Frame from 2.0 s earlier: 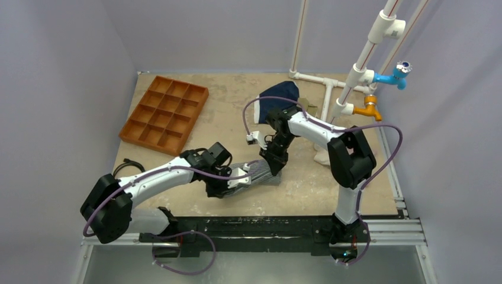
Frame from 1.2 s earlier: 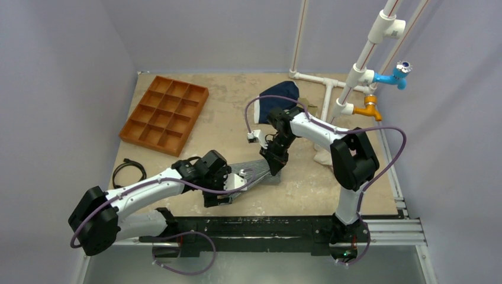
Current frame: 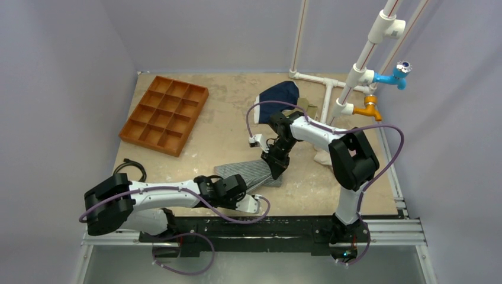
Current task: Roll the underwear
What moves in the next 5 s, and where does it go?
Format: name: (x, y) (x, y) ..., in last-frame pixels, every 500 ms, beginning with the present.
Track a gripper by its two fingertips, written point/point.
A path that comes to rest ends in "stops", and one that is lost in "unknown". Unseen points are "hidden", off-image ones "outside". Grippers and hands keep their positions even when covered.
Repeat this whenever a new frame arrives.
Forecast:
robot's left gripper: (228, 195)/(227, 199) (224, 194)/(224, 194) (221, 186)/(221, 186) (219, 177)/(219, 177) (219, 175)/(219, 175) (221, 173)/(221, 173) stops
robot's right gripper: (274, 178)/(274, 178) (276, 177)/(276, 177) (273, 170)/(273, 169) (270, 161)/(271, 160) (270, 161)/(271, 158) (263, 161)/(266, 149) (246, 170)/(248, 157) (230, 170)/(230, 154) (226, 175)/(226, 161) (227, 173)/(227, 168) (227, 171)/(227, 171)

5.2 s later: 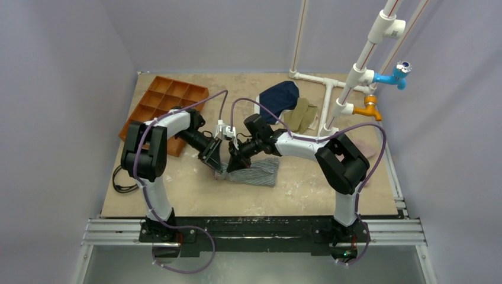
robot's right gripper: (227, 171)/(227, 171) (228, 172)/(228, 172) (229, 172)/(229, 172) (225, 165)/(225, 165) (226, 166)/(226, 166) (224, 165)/(224, 165) (223, 163)/(223, 163) (229, 164)/(231, 155) (243, 164)/(246, 153) (256, 167)/(259, 157) (262, 171)/(265, 162)

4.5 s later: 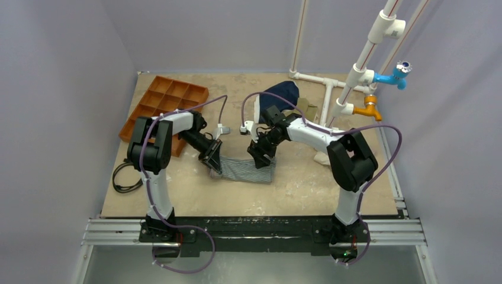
robot's right gripper: (256, 167)/(259, 157) (262, 171)/(265, 162) (259, 165)/(261, 154) (245, 166)/(246, 157) (242, 169)/(241, 162) (246, 174)/(244, 169) (249, 174)/(248, 171) (255, 171)/(255, 169) (256, 167)/(256, 167) (255, 157)/(255, 157) (256, 158)/(256, 158)

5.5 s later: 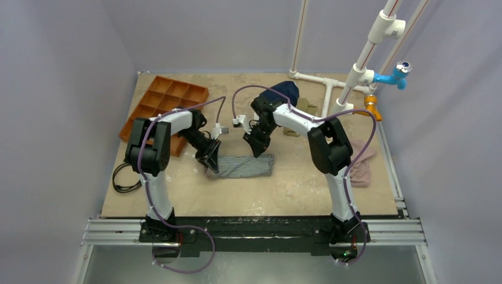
robot's left gripper: (217, 173)/(218, 173) (215, 173)/(219, 173) (212, 171)/(220, 172) (208, 168)/(217, 171) (214, 163)/(218, 164) (213, 168)/(213, 168) (207, 172)/(208, 173) (201, 175)/(205, 176) (202, 165)/(208, 169) (214, 174)/(219, 175) (213, 178)/(219, 180)
robot's right gripper: (255, 156)/(255, 155) (255, 157)/(255, 156) (253, 153)/(253, 150) (254, 157)/(255, 155) (256, 165)/(257, 162) (258, 168)/(258, 166) stops

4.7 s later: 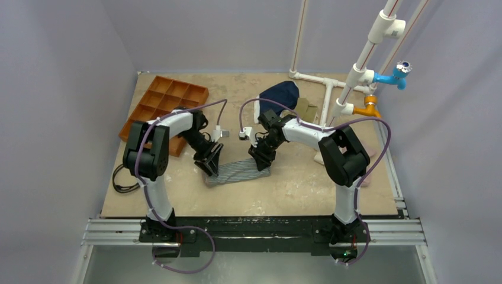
grey striped underwear: (237, 171) (239, 169) (240, 167) (237, 161) (234, 155) (237, 153) (244, 155) (248, 155) stops
robot's left gripper: (213, 176)/(218, 176) (213, 178)/(220, 180) (211, 168)/(219, 172) (190, 160)/(201, 168) (177, 156)/(192, 164) (163, 150)/(181, 154) (164, 148)/(181, 152) (167, 148)/(183, 151) (171, 144)/(186, 148) stops
robot's right gripper: (258, 170)/(259, 166) (259, 169)/(260, 165) (261, 162)/(263, 157) (255, 140)/(256, 133) (235, 140)/(235, 123) (220, 155)/(221, 142) (229, 171)/(230, 160) (246, 174)/(245, 158) (254, 179)/(253, 161) (255, 187)/(253, 169) (256, 192)/(253, 176)

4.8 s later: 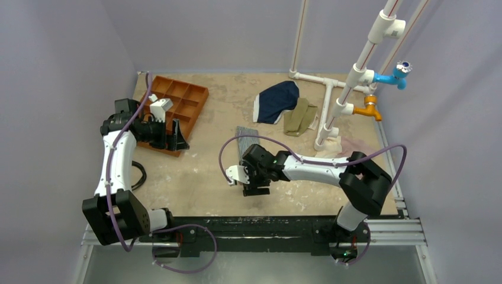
grey striped underwear: (249, 155) (246, 158) (243, 160) (240, 161) (241, 156) (242, 155) (245, 156) (249, 157) (254, 155) stops
robot's left gripper: (173, 144)/(189, 146) (173, 145)/(189, 147) (176, 150)/(190, 154) (178, 156)/(191, 167) (192, 166)/(202, 185) (220, 168)/(223, 190) (232, 169)/(233, 190) (234, 162)/(237, 183) (241, 162)/(246, 182) (245, 164)/(250, 184) (248, 165)/(253, 184)
robot's right gripper: (256, 191)/(253, 175) (254, 187)/(253, 178) (247, 187)/(247, 186) (242, 185)/(242, 185) (243, 180)/(243, 180) (243, 179)/(244, 179) (244, 180)/(244, 179) (251, 182)/(251, 182) (258, 179)/(258, 179) stops

